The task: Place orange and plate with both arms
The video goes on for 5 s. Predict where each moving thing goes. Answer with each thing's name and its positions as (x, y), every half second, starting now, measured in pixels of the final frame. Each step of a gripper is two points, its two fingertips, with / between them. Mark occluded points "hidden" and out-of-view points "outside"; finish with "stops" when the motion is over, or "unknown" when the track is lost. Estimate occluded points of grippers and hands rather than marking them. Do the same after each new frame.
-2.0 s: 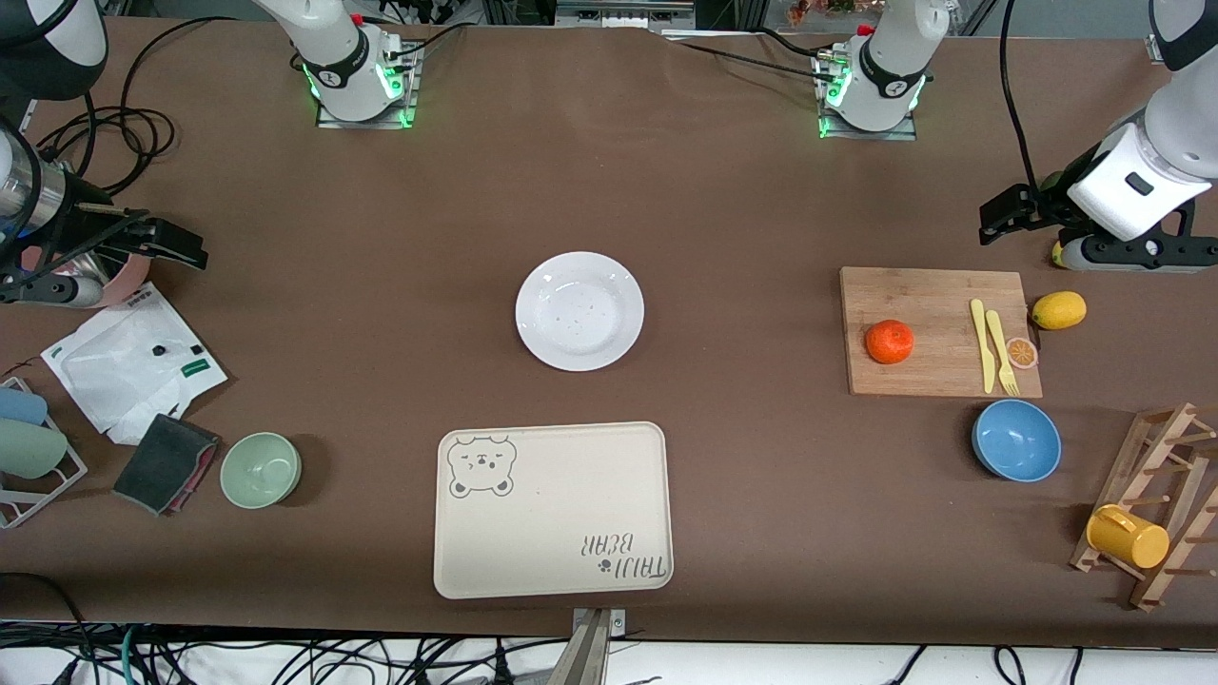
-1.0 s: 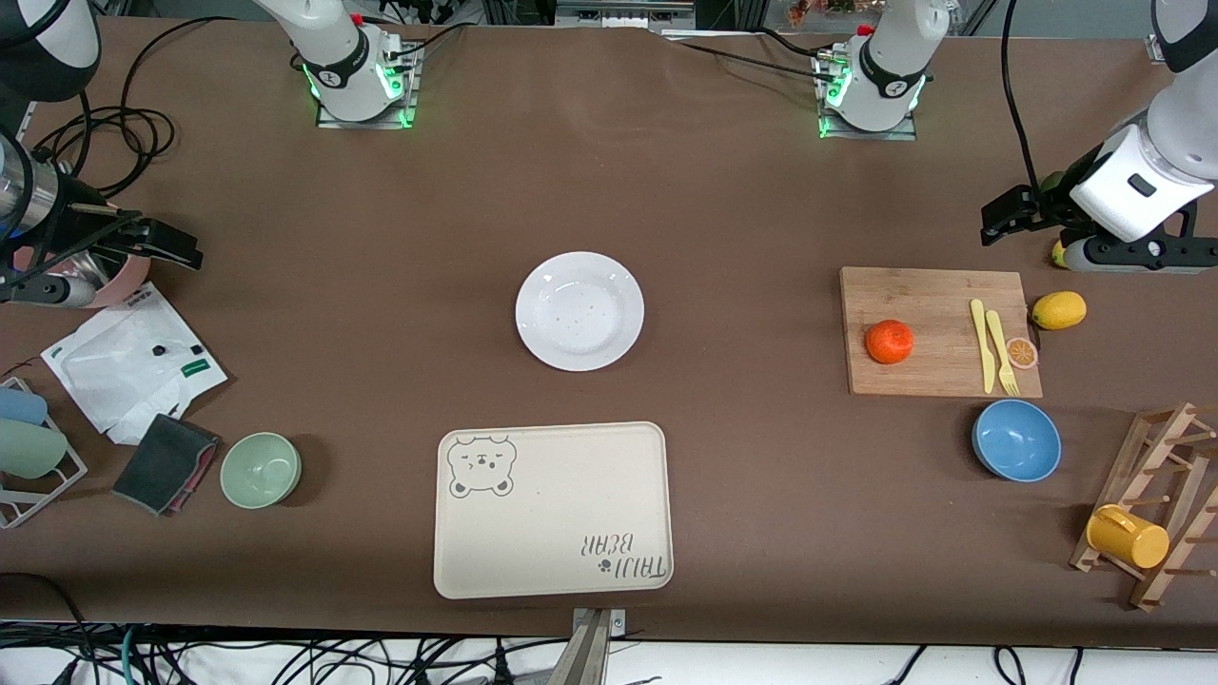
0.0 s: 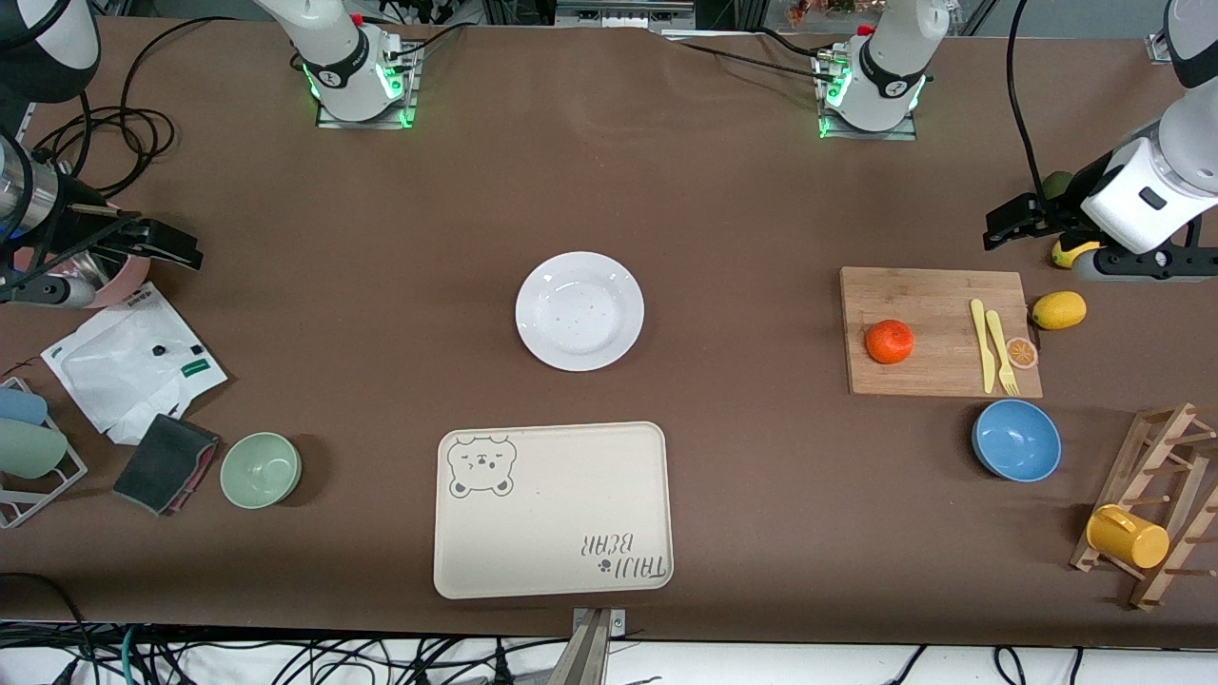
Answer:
robot's left gripper: (988, 242)/(1058, 243) (976, 230)/(1049, 234) (960, 224)/(1033, 231) (937, 264)/(1004, 270) (900, 326)/(959, 331) (878, 347)/(932, 355) (863, 344)/(914, 352) (870, 341)/(917, 349) (864, 345)/(905, 351) (826, 335)/(873, 339) (650, 305)/(693, 296)

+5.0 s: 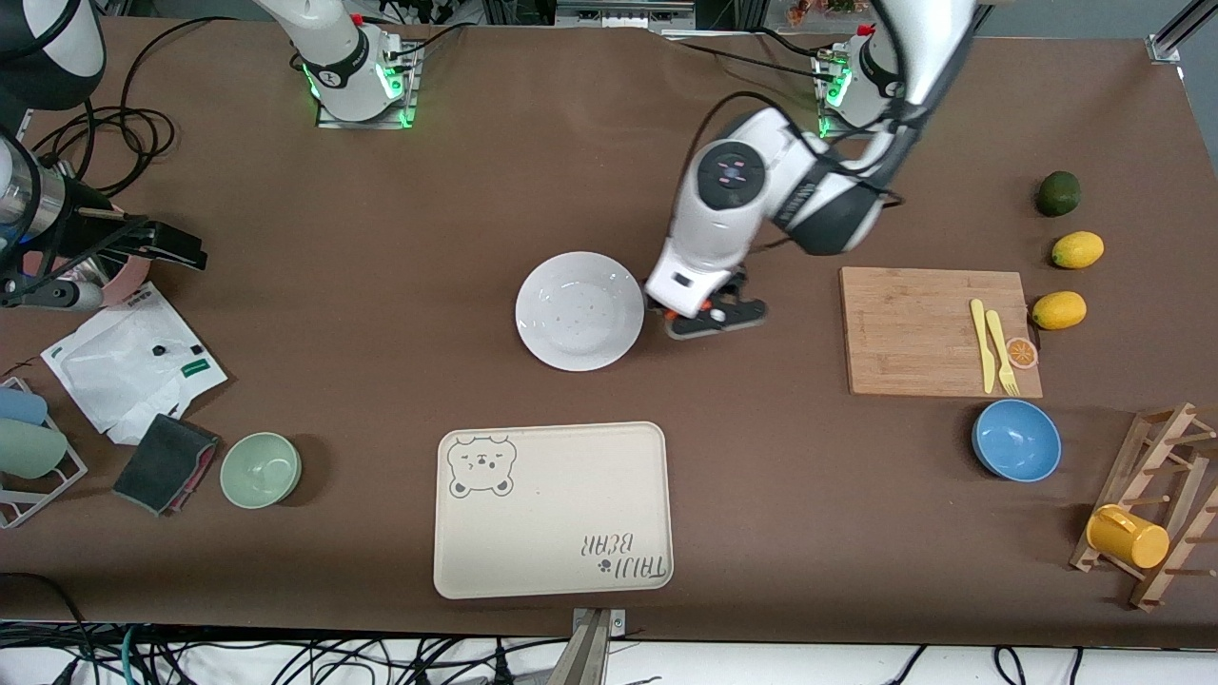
orange: hidden (567, 301) (573, 315) (575, 320) stops
robot's left gripper: (661, 308)/(705, 300) (541, 293)/(580, 284) (554, 324)/(598, 313) (579, 330)/(630, 316) (715, 339)/(778, 326) (837, 371)/(906, 360) (891, 348)/(964, 343) (910, 330)/(982, 334) (921, 323)/(993, 330) stops
robot's right gripper: (131, 256)/(200, 262) (135, 255)/(204, 261) (137, 256)/(205, 261) (202, 261)/(261, 262) (297, 282)/(347, 281) (387, 286)/(431, 283) (462, 293)/(501, 294) (480, 298)/(516, 302) (498, 305)/(534, 309) (511, 311)/(540, 313) (531, 316)/(539, 317)

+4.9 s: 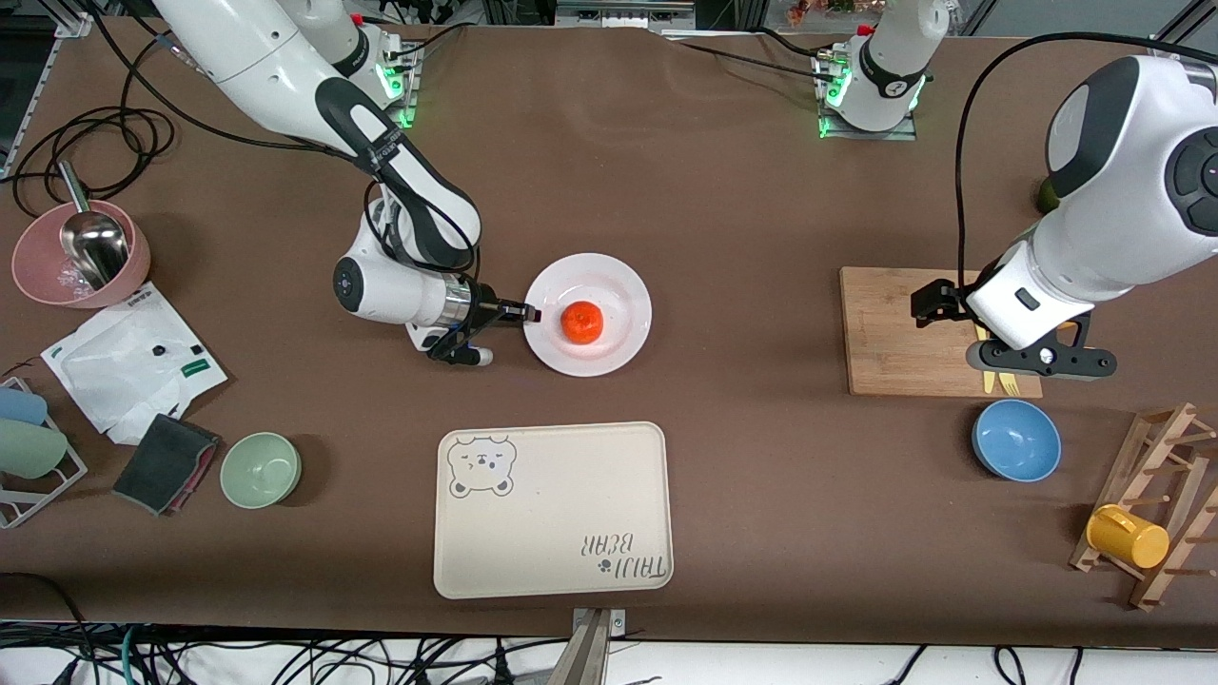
orange: (582, 322) (588, 328) (588, 334) (582, 344) (588, 359) (589, 362) (593, 365) (601, 379) (566, 405) (534, 471) (518, 514)
white plate: (586, 314) (588, 318) (590, 323) (584, 333) (588, 346) (588, 347) (589, 349) (588, 358) (552, 382) (522, 447) (509, 489)
robot's left gripper: (921, 319)/(993, 326) (935, 308)/(1009, 314) (951, 293)/(1027, 299) (978, 273)/(1055, 282) (989, 266)/(1065, 274) stops
robot's right gripper: (529, 315)/(538, 316) (532, 319)/(538, 319) (532, 323)/(537, 323) (526, 331)/(531, 331) (530, 342)/(533, 343) (532, 345)/(534, 345) (533, 347)/(535, 347) (536, 351)/(538, 351) (486, 377)/(488, 376) (458, 440)/(459, 440) (450, 479)/(451, 479)

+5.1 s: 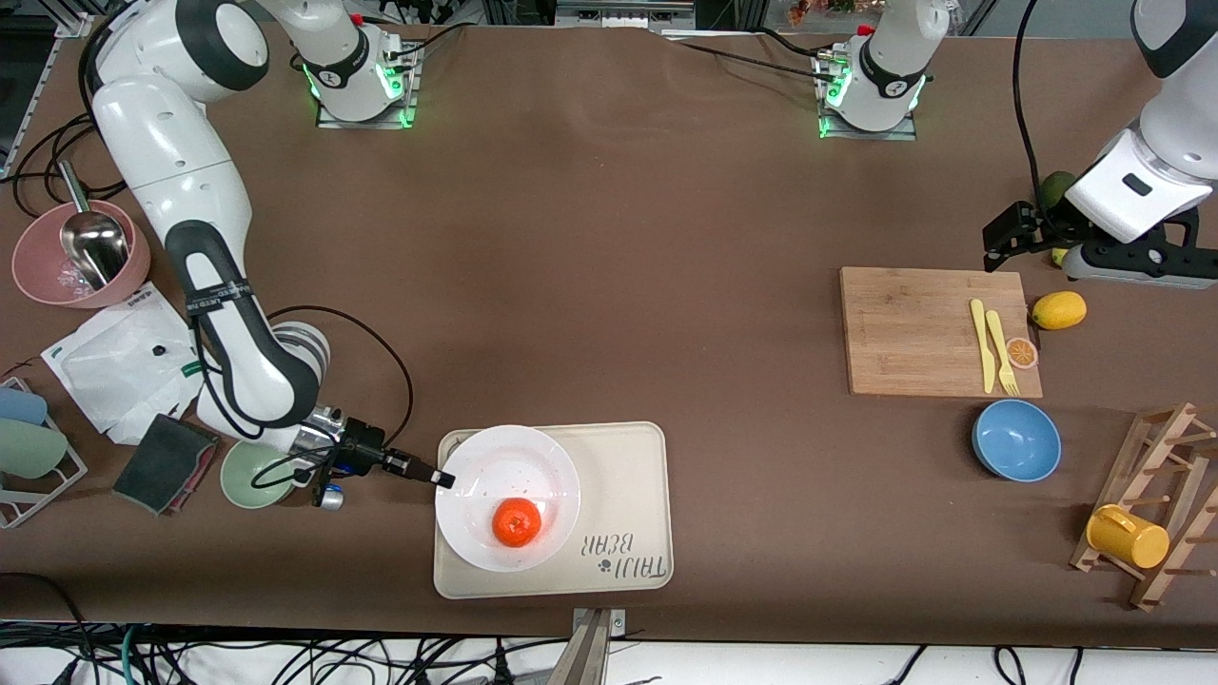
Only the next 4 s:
robot's right gripper: (452, 480)/(453, 480) (458, 481)/(460, 482) (441, 485)/(453, 489) (407, 494)/(424, 494) (304, 433)/(338, 415) (240, 353)/(293, 342) (186, 302)/(253, 296) (78, 250)/(153, 254) (108, 237)/(180, 239)

